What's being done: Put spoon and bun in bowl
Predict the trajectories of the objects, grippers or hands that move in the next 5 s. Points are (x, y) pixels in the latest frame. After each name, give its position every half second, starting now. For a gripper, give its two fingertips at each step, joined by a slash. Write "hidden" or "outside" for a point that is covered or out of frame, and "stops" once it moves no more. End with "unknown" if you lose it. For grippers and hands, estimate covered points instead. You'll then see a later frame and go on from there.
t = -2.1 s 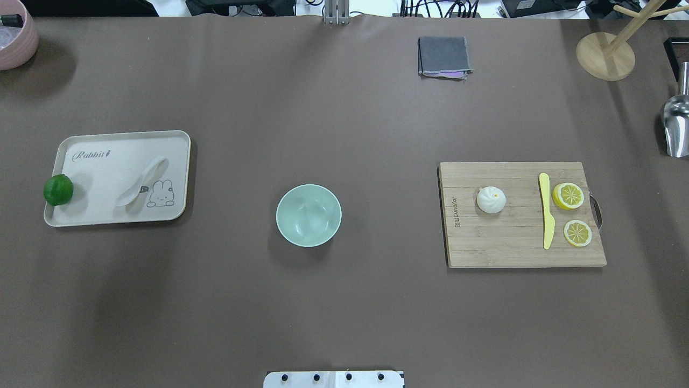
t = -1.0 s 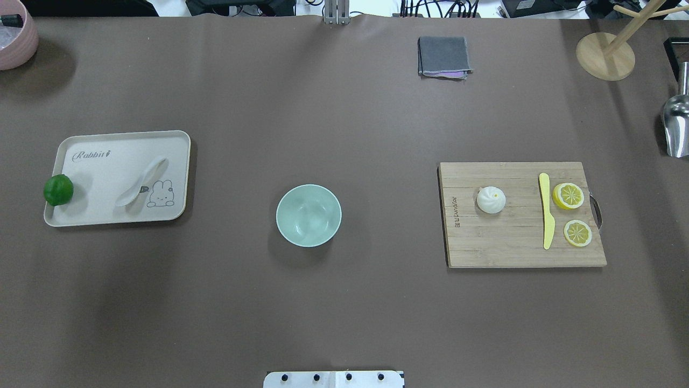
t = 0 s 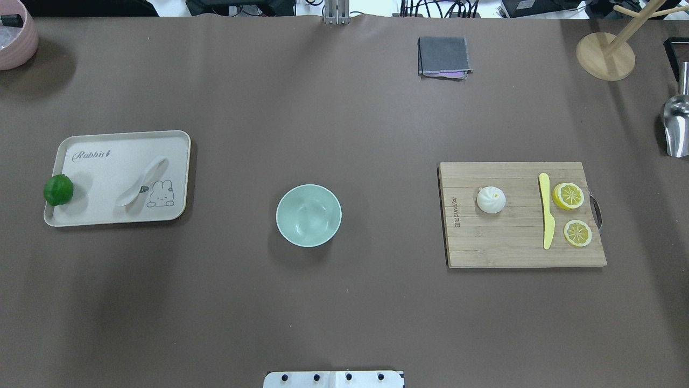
robot's left gripper: outside outside outside outside outside outside (9, 125)/(44, 141) (78, 138)/(108, 157) (123, 148)/(150, 169) (131, 153)/(155, 172) (140, 165)/(155, 176)
robot's right gripper: outside outside outside outside outside outside (664, 158)/outside (546, 179)/(585, 175) (509, 196)/(547, 191) (488, 193)/(524, 188) (483, 192)/(519, 186)

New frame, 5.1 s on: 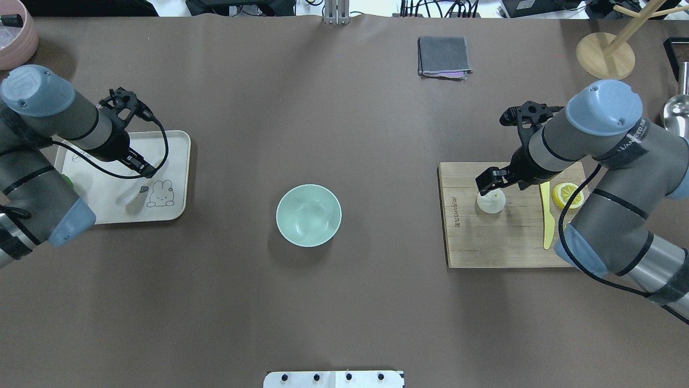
white ceramic spoon: (141, 183) (145, 181) (176, 177) (231, 181) (265, 192) (290, 203) (306, 210) (310, 209) stops
white steamed bun: (491, 199) (491, 199) (491, 199) (491, 199) (486, 197) (473, 189) (445, 188) (393, 197) (341, 206) (321, 212) (306, 219)
robot's left gripper: (141, 166)/(156, 177) (150, 173)/(155, 177) (181, 160)/(186, 163) (245, 170)/(251, 172) (276, 181)/(282, 183) (302, 194)/(308, 196) (314, 196)/(320, 198) (279, 161)/(306, 169) (186, 122)/(216, 137) (162, 123)/(191, 138) (148, 129)/(178, 145)
robot's right gripper: (482, 192)/(518, 186) (481, 190)/(517, 185) (478, 191)/(514, 185) (478, 196)/(508, 191) (485, 199)/(496, 197) (474, 188)/(479, 188) (444, 175)/(448, 175) (401, 180)/(405, 180) (343, 199)/(347, 199) (307, 198)/(316, 200) (314, 196)/(353, 202)

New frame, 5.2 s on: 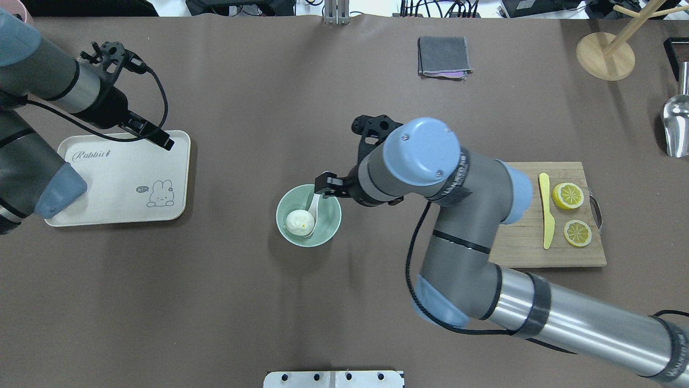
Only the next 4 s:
robot's left gripper: (132, 132)/(162, 147) (62, 130)/(98, 140) outside outside outside outside outside outside outside
robot's right gripper: (345, 191)/(387, 197) (468, 157)/(509, 157) (617, 126)/(658, 120) outside outside outside outside outside outside

